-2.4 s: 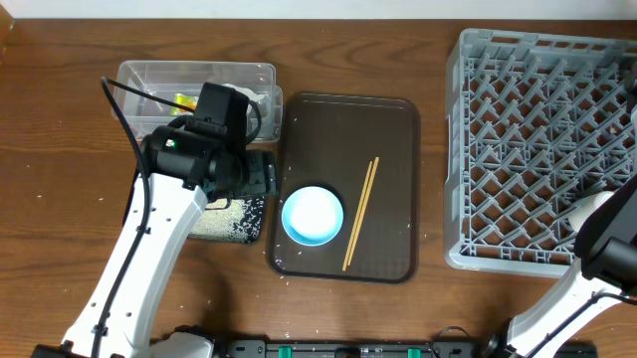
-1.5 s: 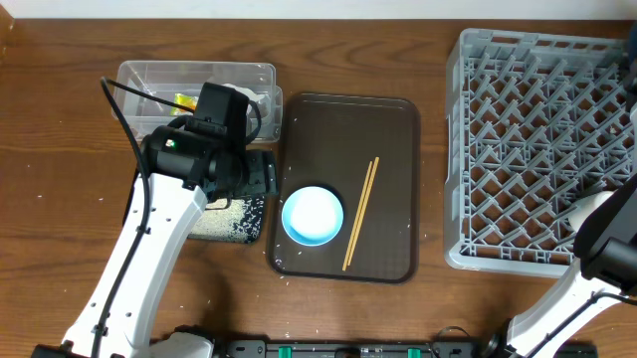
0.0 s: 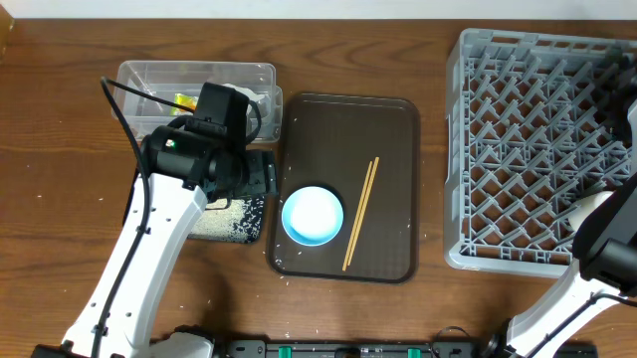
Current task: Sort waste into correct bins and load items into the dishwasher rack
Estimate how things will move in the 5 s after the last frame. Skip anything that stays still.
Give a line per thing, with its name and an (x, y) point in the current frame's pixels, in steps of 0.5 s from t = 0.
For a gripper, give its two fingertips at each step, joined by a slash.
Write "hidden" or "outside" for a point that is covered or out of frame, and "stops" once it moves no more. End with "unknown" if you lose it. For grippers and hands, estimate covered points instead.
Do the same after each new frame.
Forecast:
large dark blue plate: hidden (624, 109) (614, 116) stops
wooden chopstick: (363, 211) (363, 211) (363, 211) (364, 211) (370, 212) (376, 213) (397, 200) (442, 166) (477, 143) (473, 165) (471, 176)
robot's left gripper: (228, 187)/(271, 181) (228, 187)/(271, 181) (218, 194)/(262, 188) (196, 199)/(240, 189) stops
robot's right gripper: outside (608, 80)/outside (480, 110)/(534, 115) (374, 173)/(412, 167) (361, 210)/(396, 206) (365, 213)/(394, 212) (379, 211)/(382, 211) (399, 192)/(399, 192) (493, 147)/(493, 147) (476, 160)/(479, 161) (458, 144)/(481, 145)

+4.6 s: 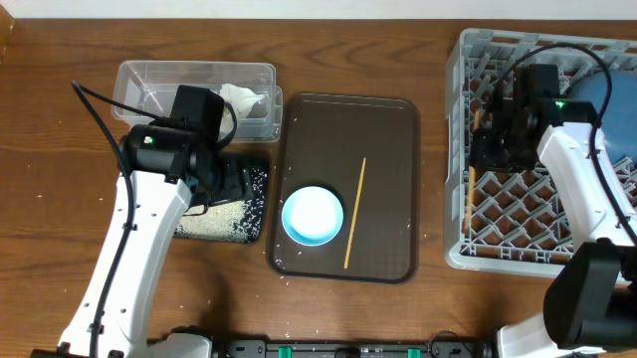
wooden chopstick: (355, 213) (355, 213) (355, 213) (363, 211) (411, 179) (466, 148) (471, 177) stops
small light blue bowl: (313, 216) (313, 216) (313, 216) (313, 216) (313, 216) (313, 216) (313, 216) (313, 216) (313, 216) (355, 176) hidden
robot's right gripper: (468, 161)/(485, 162) (443, 136)/(466, 135) (361, 184)/(383, 182) (360, 206)/(366, 206) (402, 172)/(402, 172) (493, 138)/(493, 138) (465, 148)/(484, 149) (415, 132)/(435, 129) (332, 200)/(346, 195) (370, 184)/(370, 184) (561, 35)/(561, 35)

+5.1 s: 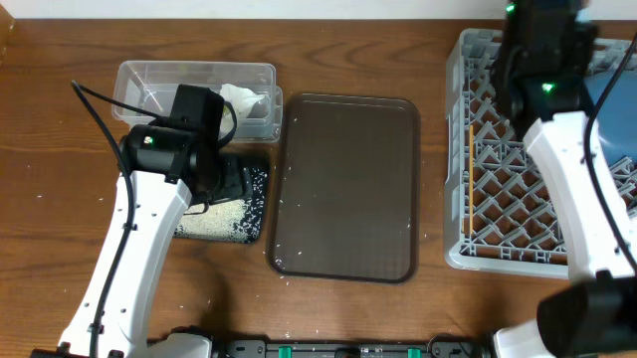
small light blue bowl: hidden (588, 78) (568, 84) (540, 94) (532, 96) stops
robot's left gripper: (196, 197)/(241, 187) (196, 197)/(241, 187) (196, 197)/(241, 187) (196, 197)/(241, 187) (196, 197)/(241, 187) (195, 200)/(246, 192) (193, 225)/(243, 216) (181, 226)/(234, 215) stops
robot's right gripper: (594, 26)/(594, 26) (627, 59)/(627, 59) (582, 85)/(583, 85) (528, 120)/(546, 118) (516, 99)/(574, 109) (481, 136)/(531, 147) (497, 166)/(551, 177) (497, 229)/(555, 239) (491, 246)/(548, 257) stops

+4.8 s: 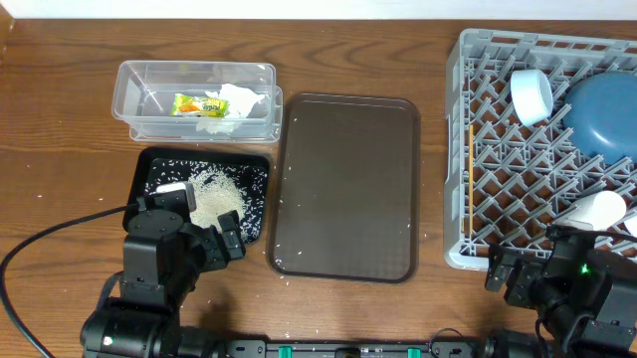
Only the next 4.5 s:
robot's left gripper: (181, 226)/(234, 215) (181, 226)/(234, 215) (181, 226)/(235, 215) (181, 226)/(235, 215) (181, 227)/(235, 216) (181, 227)/(235, 216) (171, 228)/(221, 214) (177, 208)/(225, 201) stops
robot's right gripper: (491, 246)/(549, 257) (490, 249)/(549, 257) (483, 212)/(544, 211) (471, 204)/(527, 202) stops

